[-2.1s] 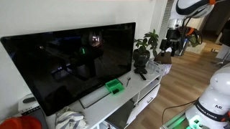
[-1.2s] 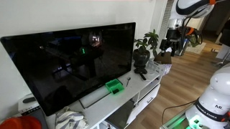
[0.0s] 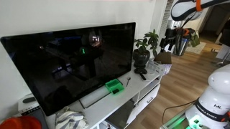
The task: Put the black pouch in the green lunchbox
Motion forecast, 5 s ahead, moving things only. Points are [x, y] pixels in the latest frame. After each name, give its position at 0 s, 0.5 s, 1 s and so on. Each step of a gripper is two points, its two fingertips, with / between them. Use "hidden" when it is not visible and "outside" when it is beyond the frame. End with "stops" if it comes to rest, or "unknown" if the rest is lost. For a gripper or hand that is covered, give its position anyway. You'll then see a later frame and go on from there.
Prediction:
gripper: [169, 50]/[162, 52] [165, 51]/[161, 54] [164, 52]/[160, 56] [161, 53]/[158, 57] [155, 60]/[152, 64] [152, 64]/[150, 68] [151, 64]/[150, 68] [148, 67]/[148, 72] [143, 67]/[144, 72] [141, 67]/[141, 72] [140, 67]/[140, 72]

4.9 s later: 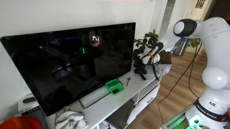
black pouch: [141, 71] [141, 71] [141, 70] [142, 70] [144, 71] [144, 74] [144, 75] [140, 77] [133, 80] [124, 80] [120, 80]
gripper: [140, 67]/[140, 72] [139, 69]/[139, 72] [139, 72]/[139, 72] [140, 71]/[140, 71] [143, 74]/[143, 74] [145, 78]/[145, 78] [145, 79]/[145, 79] [144, 79]/[144, 80] [134, 84]/[135, 85] [124, 83]/[125, 84] [120, 84]/[121, 85]

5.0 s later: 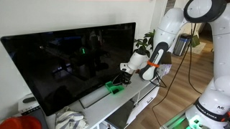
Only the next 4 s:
black pouch: [120, 80] [118, 80] [115, 80] [114, 81] [113, 82] stops
gripper: [120, 84]/[121, 85] [118, 84]/[119, 85] [116, 84]/[116, 85] [115, 85]/[115, 85] [113, 83]/[117, 87] [112, 80]/[118, 87] [116, 78]/[122, 86] [127, 74]/[131, 82] [128, 70]/[130, 78]

